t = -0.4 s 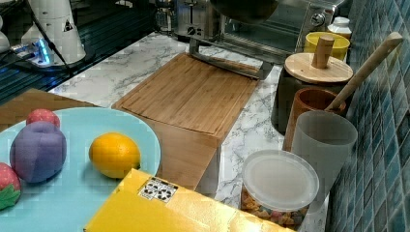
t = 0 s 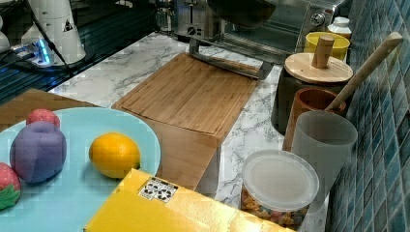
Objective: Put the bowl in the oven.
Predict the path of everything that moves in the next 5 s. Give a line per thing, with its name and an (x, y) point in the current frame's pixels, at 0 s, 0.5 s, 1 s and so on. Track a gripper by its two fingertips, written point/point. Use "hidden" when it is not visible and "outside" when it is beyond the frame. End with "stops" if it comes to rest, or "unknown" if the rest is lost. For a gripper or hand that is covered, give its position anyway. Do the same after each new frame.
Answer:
black bowl: (241, 8) (243, 15) (245, 22) (247, 28) (255, 28) (264, 26) (274, 23) (278, 24) (278, 27) stops
robot gripper: outside outside outside (227, 26)/(233, 22) (236, 24)/(241, 21) (246, 23)/(251, 19) (256, 21)/(261, 18) (260, 22)/(265, 19) (260, 25)/(266, 22) (258, 28)/(267, 23) (252, 24)/(271, 18)

